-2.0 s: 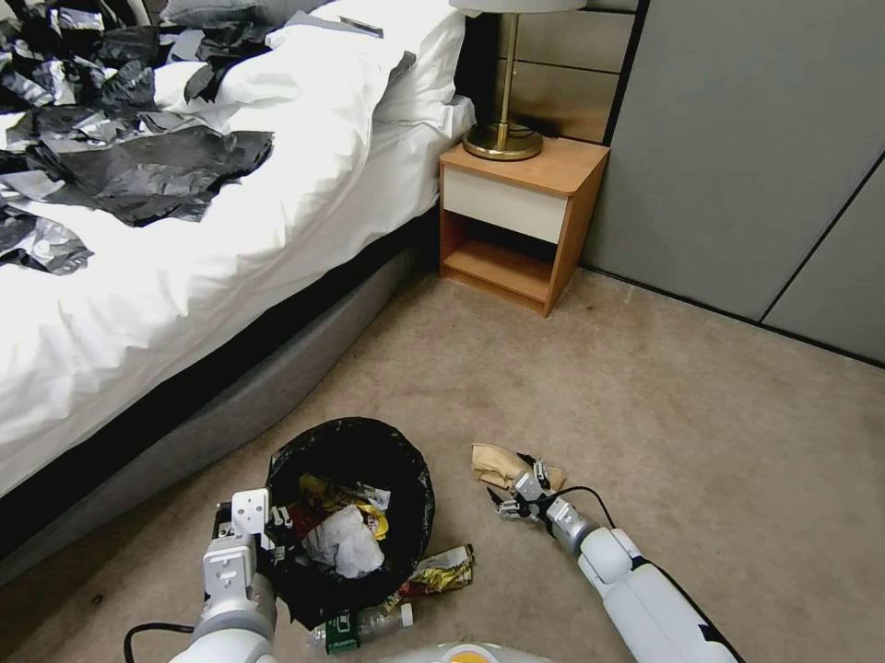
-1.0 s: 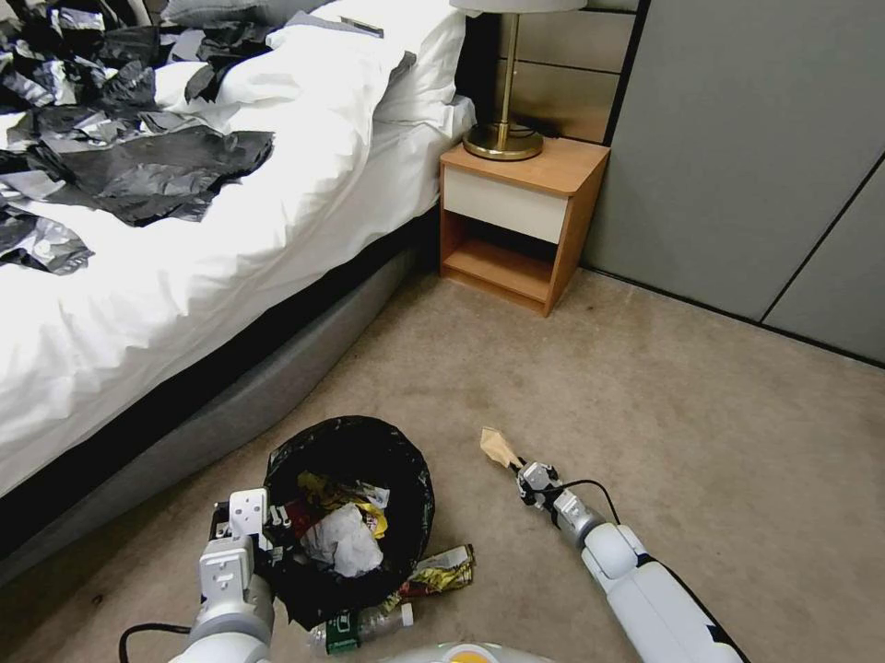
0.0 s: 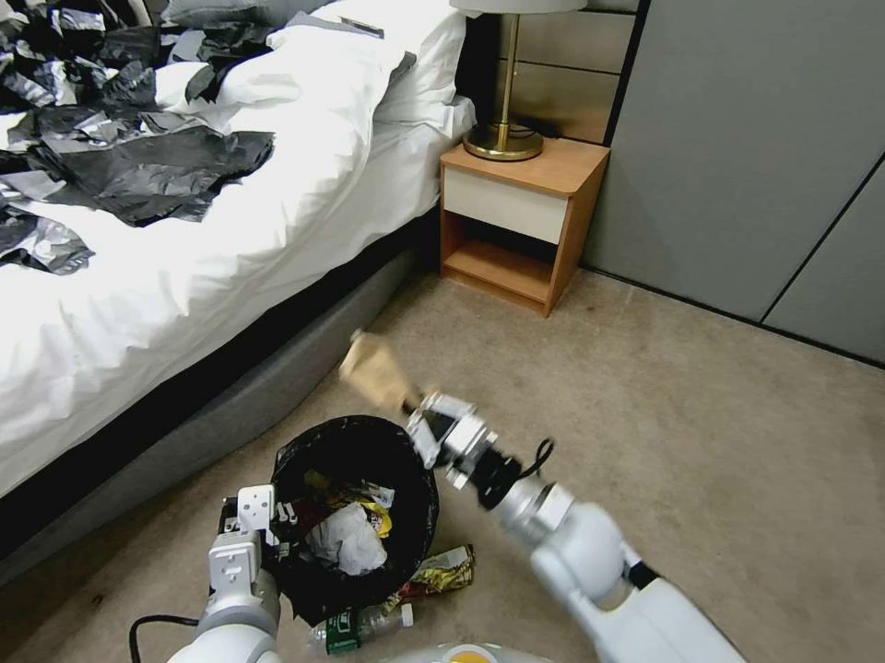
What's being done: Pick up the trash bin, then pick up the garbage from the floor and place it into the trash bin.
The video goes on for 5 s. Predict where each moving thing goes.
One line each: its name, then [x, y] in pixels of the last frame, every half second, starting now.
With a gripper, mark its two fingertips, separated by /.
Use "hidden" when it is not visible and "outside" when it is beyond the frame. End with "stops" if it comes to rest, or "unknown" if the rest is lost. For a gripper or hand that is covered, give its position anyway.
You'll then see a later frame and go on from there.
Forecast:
brown paper bag: [387, 381] [348, 454] [347, 459] [365, 496] [365, 497] [362, 502] stops
gold and red snack wrapper: [430, 575] [430, 575] [430, 575] [430, 575] [430, 575] [430, 575] [430, 575] [444, 575] [483, 577] [527, 593] [536, 595]
plastic bottle with green label: [359, 628] [359, 628] [359, 628] [359, 628] [359, 628] [359, 628] [359, 628] [373, 621] [409, 605] [460, 598] [472, 597]
robot's right gripper: [375, 400]/[374, 400] [346, 456]/[345, 456] [358, 445]/[336, 475] [377, 440]/[332, 504] [383, 436]/[336, 502] [471, 329]/[401, 378] [543, 390]/[479, 412] [541, 378]/[478, 399] stops

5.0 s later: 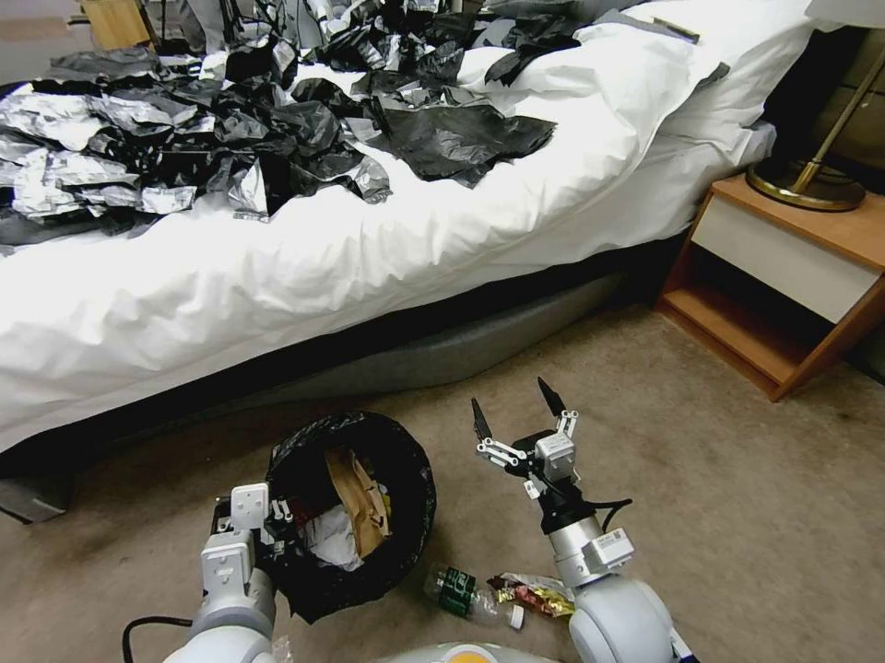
gold and red snack wrapper: [536, 595] [528, 544] [531, 530] stops
plastic bottle with green label: [472, 597] [473, 545] [471, 528] stops
robot's right gripper: [538, 381]/[475, 402] [538, 379]/[475, 400] [542, 371]/[479, 393] [554, 367]/[501, 399] [544, 445]/[520, 497] [558, 466]/[540, 516] [551, 474]/[534, 523] [552, 486]/[535, 535] [550, 488]/[530, 533] [531, 499]/[511, 544] [532, 517]/[518, 546]

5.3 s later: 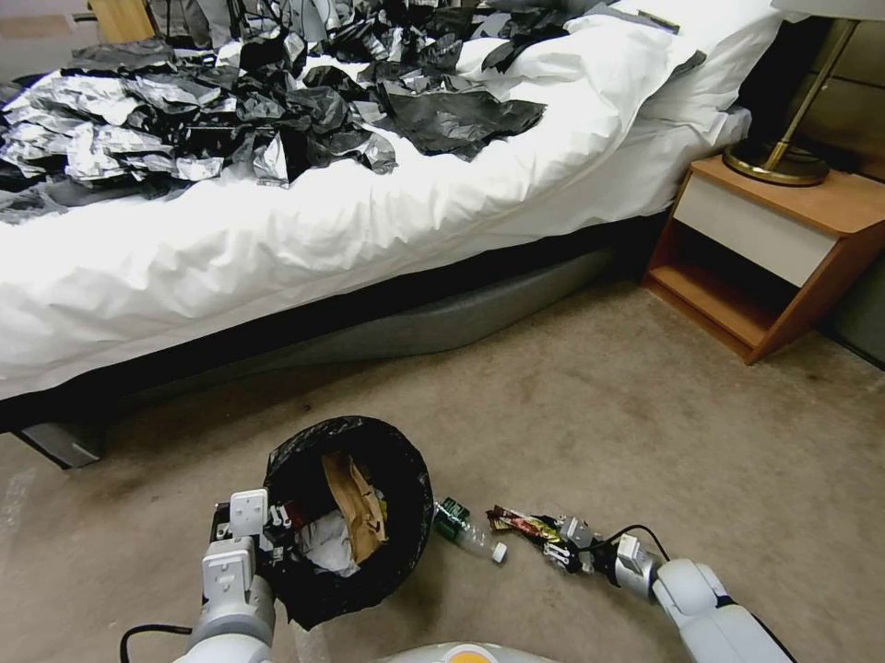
black-lined trash bin: [347, 518] [348, 518] [349, 518] [354, 515] [359, 511] [359, 509] [358, 509] [357, 508] [353, 505] [350, 502] [346, 498]
brown paper bag: [355, 506] [356, 505] [358, 504] [363, 501] [367, 498] [367, 495] [367, 493] [367, 491] [364, 489] [361, 486] [357, 483]
gold and red snack wrapper: [531, 529] [530, 493] [521, 417] [395, 394] [353, 440] [349, 475] [348, 504] [347, 533] [340, 535] [337, 532] [334, 530]
robot's left gripper: [269, 487]/[269, 487] [269, 487]/[269, 487] [271, 486]/[271, 486] [278, 482]/[278, 482] [283, 480]/[283, 480] [283, 478]/[283, 478] [282, 477]/[283, 477] [281, 478]/[281, 478] [272, 479]/[272, 479] [267, 470]/[267, 469] [268, 471]/[269, 471]
robot's right gripper: [532, 519]/[526, 533] [528, 511]/[528, 511] [519, 402]/[519, 402] [383, 383]/[383, 383] [348, 452]/[347, 452] [366, 466]/[358, 477] [385, 454]/[353, 497] [402, 430]/[357, 492] [515, 327]/[444, 370] [564, 382]/[500, 402] [561, 383]/[499, 405]

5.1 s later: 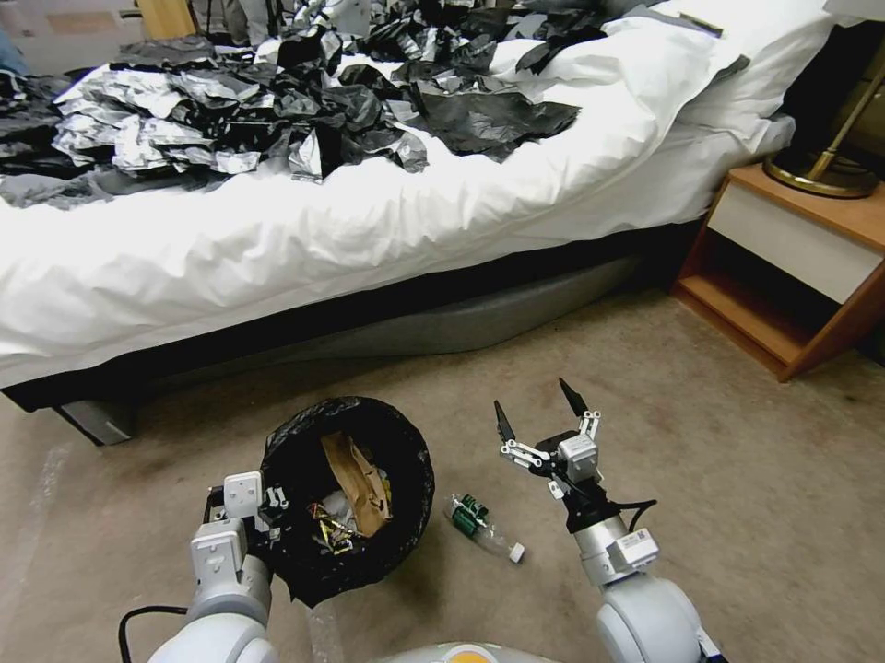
black-lined trash bin: [346, 497] [346, 500] [347, 503] [347, 506] [347, 506] [347, 506] [348, 506] [350, 506] [352, 507] [357, 510] [358, 511]
brown paper bag: [357, 482] [357, 485] [357, 488] [357, 491] [357, 491] [357, 491] [358, 491] [360, 492] [363, 493] [368, 497] [370, 497]
plastic bottle with green label: [483, 526] [483, 526] [483, 526] [483, 526] [482, 521] [480, 514] [455, 501] [413, 483] [372, 466] [355, 464] [363, 477]
robot's right gripper: [559, 382]/[497, 404] [536, 402]/[481, 433] [514, 481]/[478, 523] [500, 489]/[468, 531] [491, 493]/[458, 530] [484, 506]/[462, 531] [480, 493]/[471, 502] [481, 382]/[469, 390] [368, 434]/[355, 451] [358, 459]/[346, 474] [373, 457]/[344, 492]

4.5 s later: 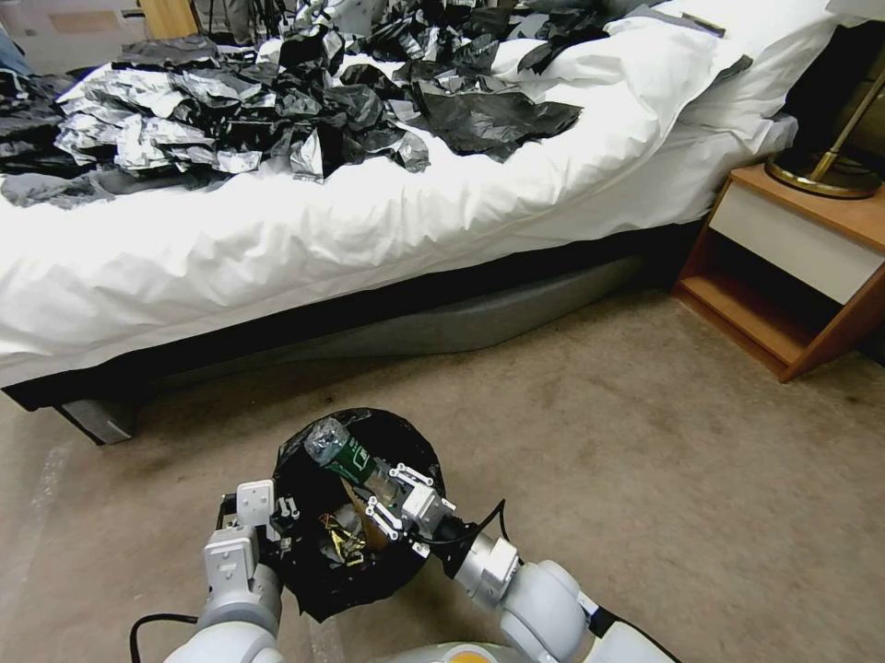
plastic bottle with green label: [355, 464] [363, 477] [360, 497] [357, 510] stops
robot's right gripper: [358, 459]/[346, 474] [373, 457]/[344, 492] [391, 448]/[344, 508] [411, 396]/[358, 454] [528, 328]/[458, 361] [544, 377]/[480, 397] [545, 383]/[481, 403] [540, 383]/[476, 401] stops

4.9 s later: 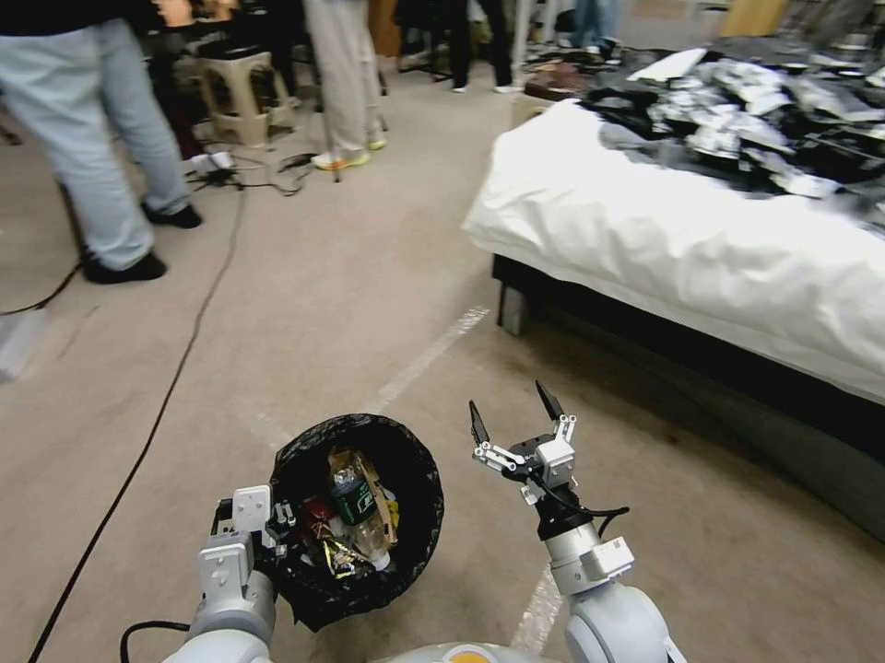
black-lined trash bin: [355, 518] [355, 518] [355, 518] [357, 518] [357, 518] [357, 518] [364, 515] [377, 511] [379, 513] [386, 510] [401, 502]
brown paper bag: [368, 499] [367, 500] [366, 500] [368, 500] [368, 500] [368, 500] [378, 497] [396, 493] [398, 495] [406, 495] [421, 490]
gold and red snack wrapper: [340, 551] [339, 551] [339, 551] [340, 551] [340, 551] [340, 551] [350, 550] [365, 548] [367, 551] [377, 549] [396, 544]
plastic bottle with green label: [359, 514] [359, 514] [358, 514] [359, 514] [359, 514] [359, 514] [370, 512] [387, 509] [389, 512] [397, 510] [412, 505]
robot's left gripper: [277, 486]/[277, 486] [276, 486]/[276, 486] [276, 486]/[277, 486] [278, 485]/[278, 485] [277, 485]/[278, 485] [277, 484]/[277, 484] [282, 478]/[282, 478] [299, 474]/[299, 474] [299, 469]/[299, 469] [311, 477]/[311, 477] [332, 475]/[332, 475]
robot's right gripper: [536, 385]/[472, 405] [533, 387]/[470, 408] [532, 388]/[468, 410] [533, 388]/[469, 409] [535, 387]/[471, 408] [535, 388]/[470, 410] [533, 388]/[469, 410] [533, 386]/[469, 408] [533, 390]/[470, 411] [541, 387]/[477, 408] [558, 378]/[487, 405]

